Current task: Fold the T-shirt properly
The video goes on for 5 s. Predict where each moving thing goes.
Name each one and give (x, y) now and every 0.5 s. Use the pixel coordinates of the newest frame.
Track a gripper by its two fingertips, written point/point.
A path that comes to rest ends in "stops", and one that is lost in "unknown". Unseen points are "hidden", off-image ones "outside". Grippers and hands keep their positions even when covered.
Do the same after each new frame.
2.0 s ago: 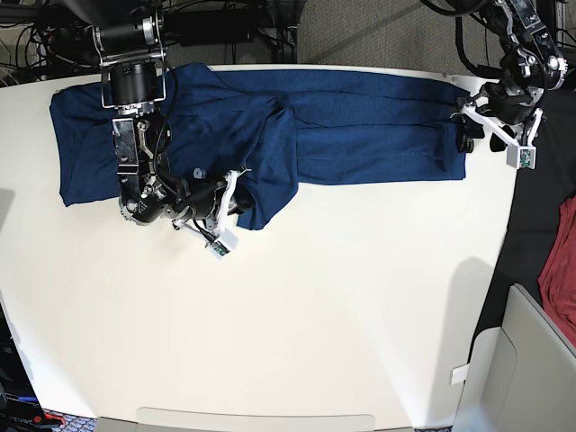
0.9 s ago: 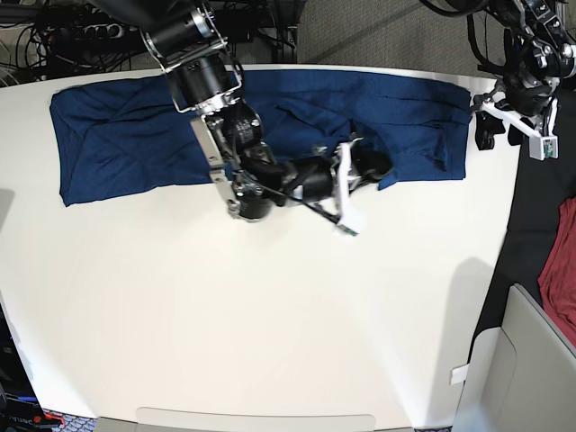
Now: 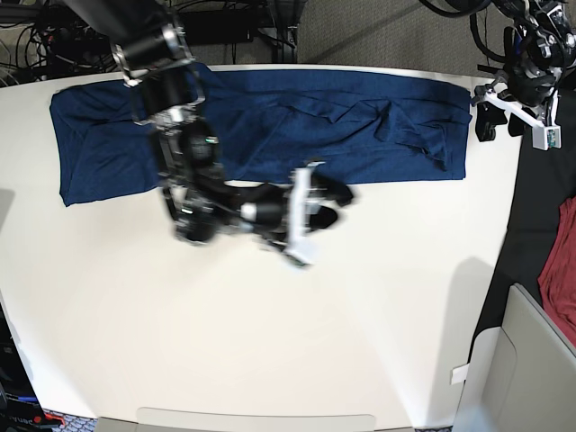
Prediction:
navy blue T-shirt: (253, 131) (253, 131) (253, 131) (253, 131) (249, 131) (264, 132) (265, 134) (238, 134) (227, 133) stops
robot's left gripper: (508, 132)/(481, 135) (488, 138)/(461, 140) (468, 133)/(443, 136) (454, 136)/(432, 141) (429, 133)/(421, 134) (453, 148)/(450, 149) (455, 176)/(451, 175) (339, 158)/(335, 155) (294, 158)/(287, 153) (311, 162)/(293, 149) (360, 151)/(343, 142)
robot's right gripper: (370, 186)/(359, 205) (224, 171)/(209, 188) (170, 166)/(154, 181) (169, 165)/(153, 180) (145, 165)/(129, 179) (121, 156)/(105, 167) (122, 153)/(106, 163) (123, 154)/(107, 164) (123, 153)/(107, 163) (122, 163)/(105, 174) (122, 162)/(106, 173)

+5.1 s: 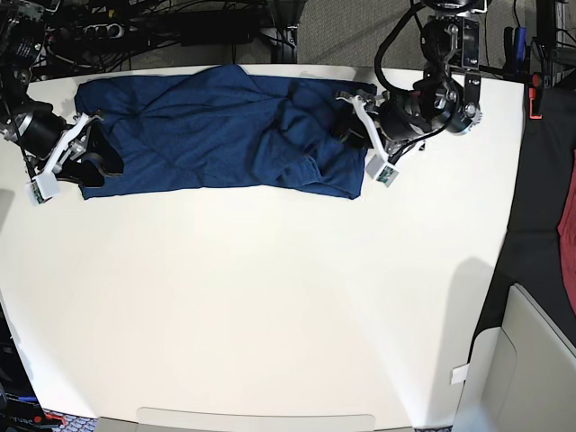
navy blue T-shirt: (225, 133) (215, 131) (212, 131) (212, 131) (212, 131) (212, 131) (212, 131) (212, 131) (212, 131) (215, 130) (221, 130)
robot's left gripper: (350, 141)/(334, 132) (310, 120)/(296, 108) (256, 108)/(243, 95) (303, 143)/(289, 130) (247, 151)/(233, 138) (343, 166)/(327, 153) (354, 147)/(339, 136) (350, 147)/(335, 135) stops
robot's right gripper: (122, 163)/(106, 173) (122, 161)/(106, 172) (126, 162)/(109, 172) (125, 162)/(108, 172) (125, 162)/(108, 172) (93, 156)/(75, 165) (72, 157)/(48, 164) (87, 157)/(56, 167) (104, 145)/(76, 150) (133, 139)/(105, 145) (140, 134)/(135, 135)

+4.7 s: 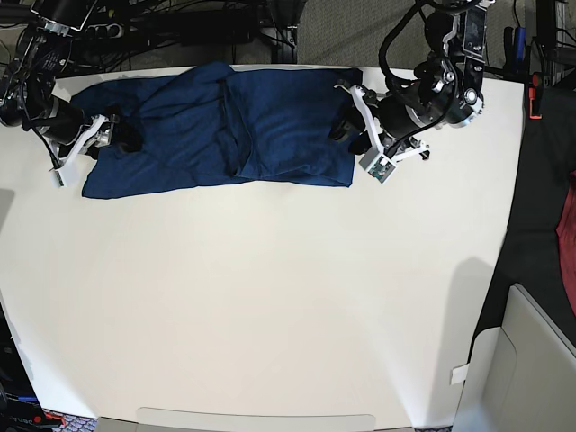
navy blue T-shirt: (217, 130) (224, 130) (195, 142) (222, 140) (252, 140) (260, 140) stops
robot's left gripper: (350, 147)/(334, 135) (349, 146)/(334, 135) (350, 142)/(335, 130) (350, 140)/(335, 129) (350, 128)/(335, 117) (351, 133)/(335, 121) (364, 145)/(348, 135) (319, 109)/(305, 96) (323, 103)/(309, 91) (353, 109)/(338, 100) (331, 129)/(315, 117)
robot's right gripper: (141, 137)/(114, 143) (134, 144)/(131, 145) (80, 177)/(76, 176) (182, 177)/(179, 179) (301, 159)/(298, 162) (275, 145)/(262, 159) (197, 169)/(181, 179) (245, 183)/(235, 197) (286, 150)/(279, 164) (314, 120)/(309, 134) (227, 206)/(218, 217)

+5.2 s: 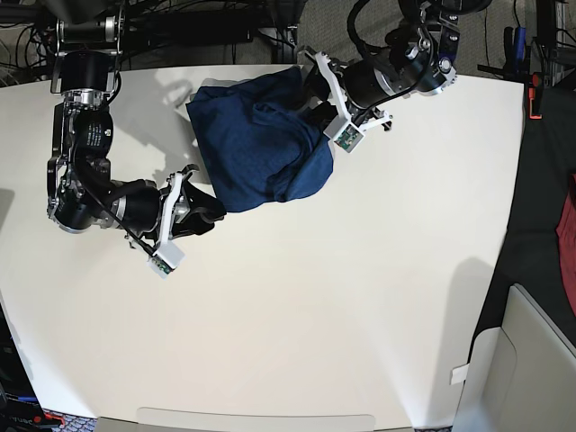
robot's left gripper: (307, 119)/(292, 106) (293, 127)/(277, 115) (266, 129)/(258, 122) (310, 98)/(302, 91) (318, 99)/(309, 93) (318, 98)/(309, 92) (274, 95)/(266, 87) (268, 94)/(261, 86) (303, 113)/(296, 106) (319, 180)/(311, 173) (324, 164)/(316, 156)
robot's right gripper: (220, 205)/(210, 216) (224, 197)/(214, 208) (238, 204)/(228, 215) (252, 204)/(242, 216) (307, 178)/(301, 193) (337, 176)/(332, 191) (293, 208)/(288, 223) (277, 179)/(271, 193) (244, 174)/(239, 188) (209, 155)/(203, 169) (200, 176)/(194, 191)

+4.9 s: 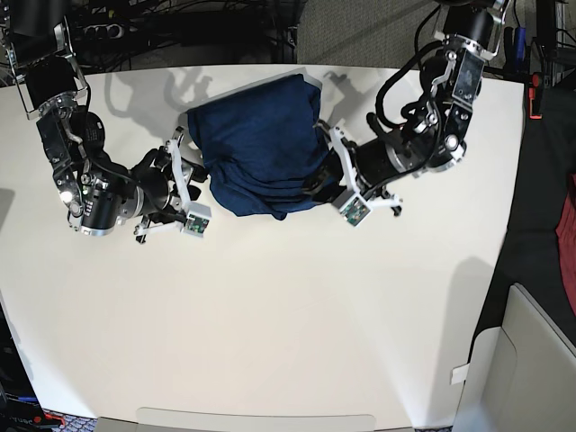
navy blue T-shirt: (263, 147) (264, 147) (262, 147) (263, 153) (264, 159) (262, 169) (253, 185) (245, 202) (204, 223) (144, 240) (123, 229)
robot's left gripper: (317, 192)/(309, 184) (301, 131)/(293, 123) (271, 107)/(264, 99) (273, 105)/(266, 96) (274, 106)/(267, 97) (282, 121)/(274, 112) (365, 163)/(355, 157) (387, 172)/(377, 167) stops
robot's right gripper: (199, 169)/(193, 184) (260, 178)/(255, 193) (266, 188)/(261, 202) (264, 242)/(257, 257) (229, 197)/(221, 211) (233, 201)/(225, 215) (289, 135)/(284, 150) (274, 142)/(269, 155) (236, 197)/(229, 208) (166, 216)/(158, 227) (139, 197)/(132, 208)

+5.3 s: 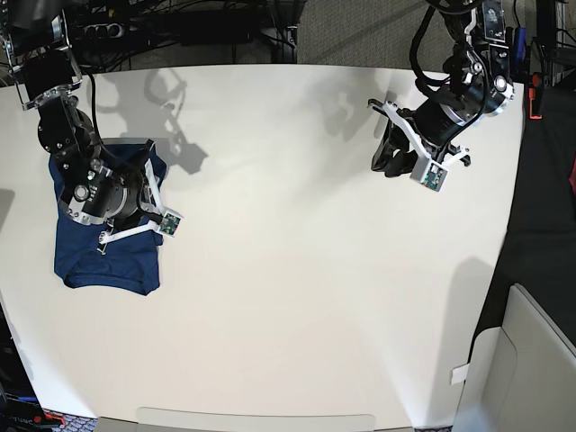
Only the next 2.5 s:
robot's left gripper: (386, 171)/(375, 166) (386, 171)/(376, 165) (426, 125)/(416, 121) (430, 34)/(423, 31) (419, 4)/(413, 4) outside
robot's right gripper: (143, 190)/(136, 204) (84, 143)/(74, 156) (71, 51)/(63, 55) outside outside outside

